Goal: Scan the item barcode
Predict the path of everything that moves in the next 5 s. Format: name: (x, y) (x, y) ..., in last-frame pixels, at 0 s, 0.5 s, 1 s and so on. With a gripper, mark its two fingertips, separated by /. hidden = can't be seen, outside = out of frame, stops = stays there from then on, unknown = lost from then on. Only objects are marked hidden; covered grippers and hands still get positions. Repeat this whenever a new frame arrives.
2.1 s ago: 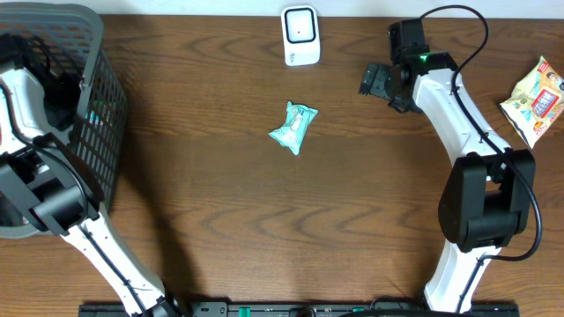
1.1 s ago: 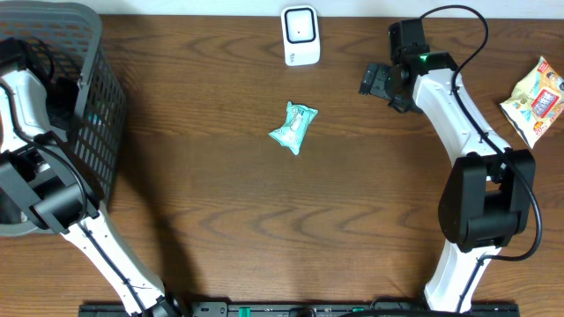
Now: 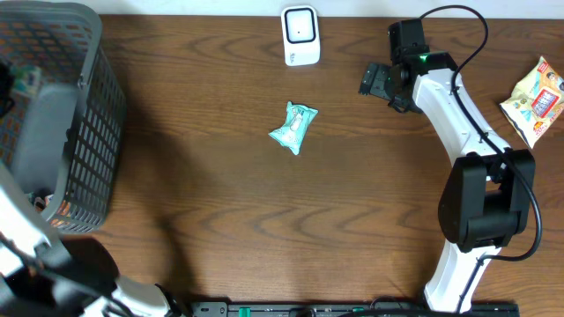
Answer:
small teal and white tissue pack: (25, 81) (136, 54) (240, 57) (303, 95) (317, 118) (323, 128) stops
left gripper: (16, 76)/(16, 86) (128, 45)/(128, 54) (236, 45)/(235, 54) (304, 83)/(301, 91) (320, 106)/(316, 113) (329, 115)/(322, 122) (292, 60)/(285, 75) (126, 19)/(132, 42) (42, 63)/(51, 79) (56, 110)/(60, 125) (67, 137)/(61, 164)

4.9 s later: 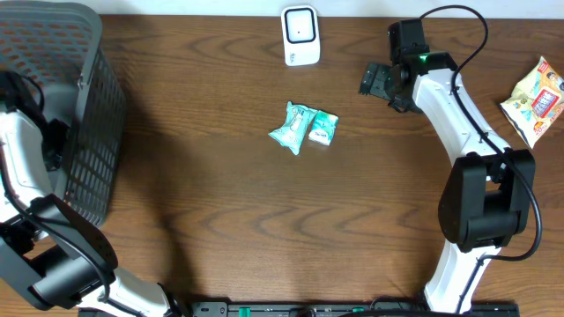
small orange packet: hidden hidden hidden hidden hidden hidden (51, 21) (202, 42) (266, 79) (271, 99) (270, 111)
left gripper: (68, 132)/(62, 160) (65, 158)/(58, 180) (67, 172)/(60, 192) (60, 195)/(53, 208) outside outside (44, 23)/(51, 28) (201, 39)/(201, 47) (269, 73)/(266, 82) (276, 93)/(271, 108) (277, 102)/(271, 118)

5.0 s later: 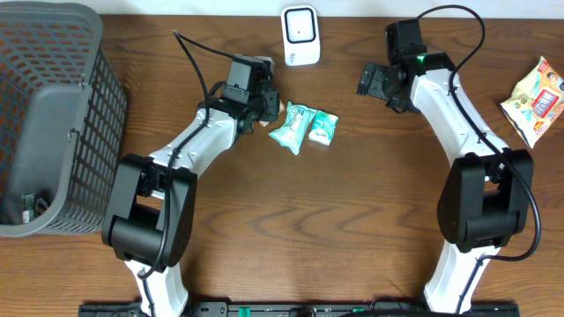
left gripper: (277, 102)/(271, 118) (263, 60)/(261, 83) (119, 46)/(129, 70) (51, 65)/(70, 93) (48, 99)/(60, 117) (52, 126)/(58, 144) (55, 151)/(55, 169) (55, 166)/(52, 184) (54, 177)/(49, 196) (52, 186)/(45, 204) (49, 192)/(40, 209)

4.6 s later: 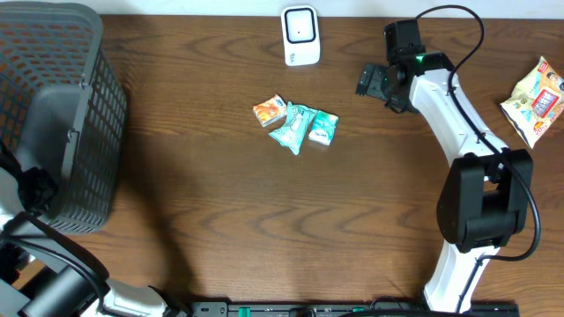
dark green packet with round white label: hidden hidden hidden (58, 181) (106, 121) (154, 61) (216, 53) (251, 101) (234, 127) (228, 131) (228, 131)
left gripper: (51, 188)/(44, 206) (48, 194)/(39, 210) (47, 195)/(39, 208) (63, 172)/(57, 182) (104, 110)/(102, 121) (145, 48)/(147, 59) (209, 41)/(211, 51) (251, 89)/(249, 98) (263, 94)/(260, 107) (232, 65)/(226, 83) (158, 42)/(160, 73)

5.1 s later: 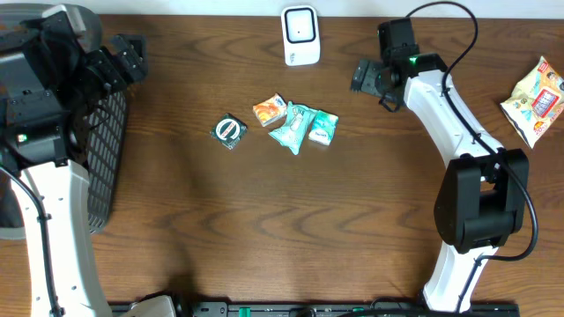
small teal and white tissue pack: (323, 128) (323, 128) (323, 128) (323, 128) (323, 128) hidden (346, 135) (346, 135) (349, 133) (338, 110) (328, 98)
left gripper: (142, 38)/(145, 72) (123, 48)/(137, 81) stops
right gripper: (360, 61)/(352, 89) (353, 55)/(345, 84) (336, 71)/(330, 99) (319, 87)/(315, 115) (308, 105)/(306, 133) (319, 118)/(316, 145) (332, 114)/(330, 137) (334, 114)/(332, 137) (345, 119)/(343, 132) (335, 108)/(334, 113) (324, 99)/(324, 103)

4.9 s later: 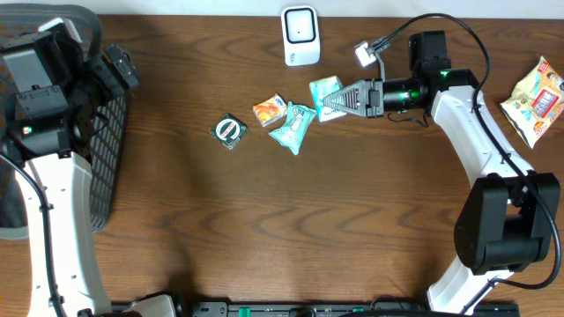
small teal and white tissue pack: (328, 99) (328, 97) (340, 117) (346, 125) (352, 133) (355, 137) (354, 137) (354, 137) (343, 129) (331, 113) (327, 98)
right gripper: (323, 100)/(323, 103) (324, 98)/(324, 101) (336, 114)/(336, 121) (345, 108)/(342, 121) (354, 102)/(349, 122) (359, 103)/(352, 125) (357, 115)/(352, 130) (356, 127)/(352, 136) (344, 126)/(342, 130) (331, 112)/(331, 116) (327, 97)/(327, 101)

